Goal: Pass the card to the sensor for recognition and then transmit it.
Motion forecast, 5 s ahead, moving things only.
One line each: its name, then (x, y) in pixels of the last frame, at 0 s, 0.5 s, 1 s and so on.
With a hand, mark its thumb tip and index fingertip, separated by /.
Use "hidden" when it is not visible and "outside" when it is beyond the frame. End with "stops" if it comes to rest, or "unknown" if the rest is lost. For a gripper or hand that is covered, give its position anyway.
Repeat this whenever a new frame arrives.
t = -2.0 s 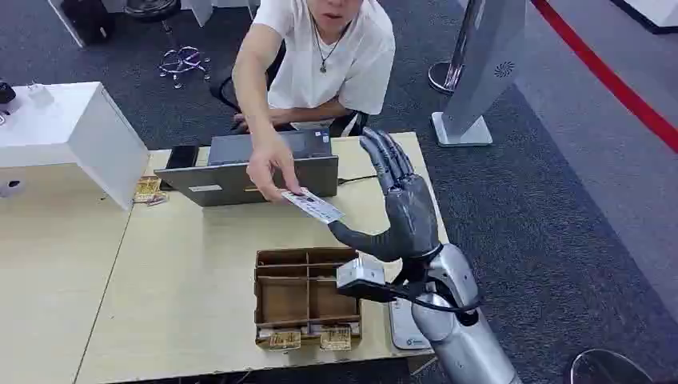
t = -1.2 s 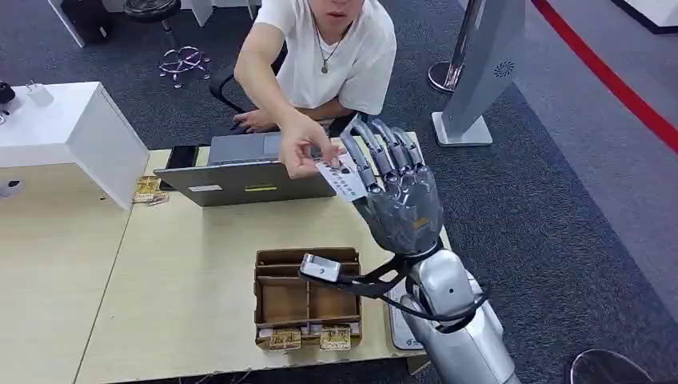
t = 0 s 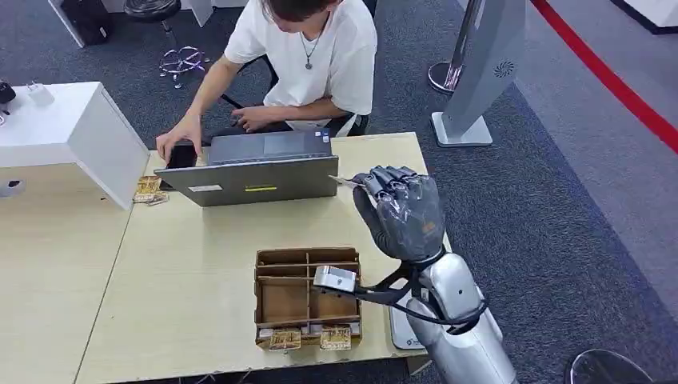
white ID card: (355, 186) (373, 199) (380, 216) (387, 222) (402, 239) (417, 259) (422, 281) (427, 298) (425, 309) (418, 319) (413, 315)
robot hand: (357, 190)/(357, 179) (376, 201)/(381, 190) (385, 218)/(390, 206) (396, 223)/(401, 211) (413, 236)/(419, 226) (426, 256)/(433, 244) (431, 274)/(437, 261) (436, 289)/(440, 276) (431, 300)/(435, 285) (422, 310)/(424, 292) (419, 306)/(418, 287)
human hand on the left: (200, 158)/(167, 163) (202, 162)/(169, 165) (195, 153)/(172, 163) (191, 150)/(172, 161) (184, 147)/(171, 160) (180, 150)/(172, 165) (184, 154)/(178, 166) (192, 160)/(181, 166) (186, 151)/(170, 164) (185, 144)/(167, 160) (195, 144)/(171, 158)

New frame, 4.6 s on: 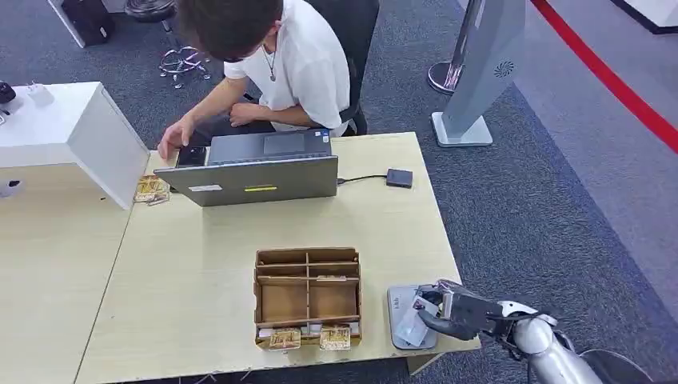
white ID card: (416, 321) (412, 314) (408, 306) (407, 299) (405, 290) (403, 270) (395, 234) (384, 200) (376, 177) (333, 133) (271, 85)
robot hand: (421, 312)/(422, 294) (418, 304)/(417, 286) (416, 297)/(413, 278) (414, 289)/(413, 272) (411, 279)/(414, 265) (408, 263)/(409, 249) (399, 232)/(399, 221) (387, 202)/(387, 191) (378, 182)/(379, 168) (369, 185)/(377, 147) (358, 214)/(369, 142)
human hand on the left: (185, 143)/(167, 159) (198, 144)/(172, 157) (211, 141)/(184, 151) (225, 122)/(218, 133) (237, 117)/(233, 128) (245, 115)/(240, 126) (251, 116)/(245, 127) (259, 115)/(251, 124) stops
human hand on the right: (235, 107)/(232, 122) (239, 112)/(236, 124) (243, 116)/(239, 126) (241, 119)/(237, 127) (240, 114)/(236, 125) (258, 110)/(255, 122) (272, 99)/(272, 110) (318, 119)/(330, 126) (353, 167)/(374, 176) (321, 131)/(329, 142) (276, 83)/(271, 93)

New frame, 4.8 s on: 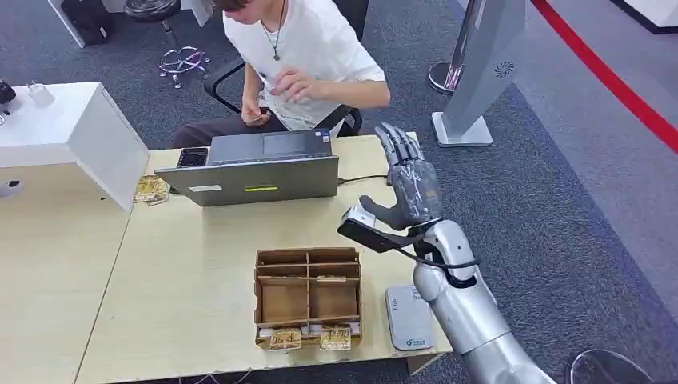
white ID card: (272, 81) (270, 92) (268, 103) (266, 115) hidden hidden hidden hidden hidden hidden hidden
robot hand: (362, 199)/(377, 128) (352, 235)/(356, 163) (343, 271)/(334, 198) (333, 307)/(312, 232) (336, 306)/(315, 236) (339, 305)/(318, 239) (338, 303)/(317, 241) (334, 299)/(311, 251) (332, 300)/(311, 260) (331, 301)/(311, 263) (329, 297)/(312, 265)
human hand on the left: (261, 114)/(254, 123) (262, 114)/(257, 124) (263, 114)/(259, 124) (265, 115)/(262, 125) (265, 115)/(262, 125) (266, 115)/(262, 125) (268, 116)/(263, 126) stops
human hand on the right: (278, 78)/(272, 88) (274, 91)/(269, 100) (271, 103)/(267, 113) (268, 115)/(264, 125) (269, 114)/(264, 125) (269, 113)/(265, 124) (271, 114)/(267, 125) stops

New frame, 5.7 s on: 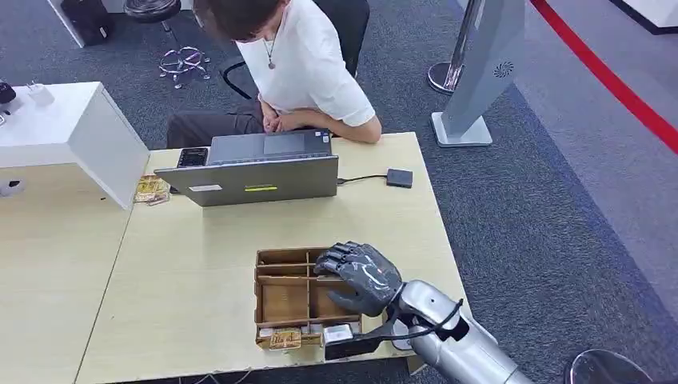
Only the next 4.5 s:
small gold card: (331, 278) (331, 278) (335, 277) (339, 274) (338, 261) (336, 242) (312, 201) (280, 160) (247, 119) (220, 86)
robot hand: (328, 293)/(316, 270) (332, 290)/(322, 272) (336, 284)/(331, 271) (337, 278)/(336, 268) (338, 265)/(337, 255) (340, 246)/(338, 237) (315, 207)/(312, 197) (303, 204)/(299, 170) (293, 210)/(289, 145) (285, 215)/(281, 126)
human hand on the left: (278, 118)/(271, 128) (284, 119)/(278, 128) (285, 119)/(279, 129) (279, 118)/(274, 129) (262, 103)/(260, 119) (239, 77)/(243, 104) (285, 154)/(279, 190) (271, 143)/(266, 172) (242, 110)/(242, 128) (219, 84)/(222, 92)
human hand on the right: (281, 116)/(275, 127) (287, 117)/(281, 127) (287, 117)/(281, 127) (281, 116)/(275, 127) (277, 114)/(274, 125) (275, 112)/(276, 123) (277, 113)/(277, 124) (273, 112)/(275, 122) (267, 110)/(271, 119) (262, 108)/(268, 117)

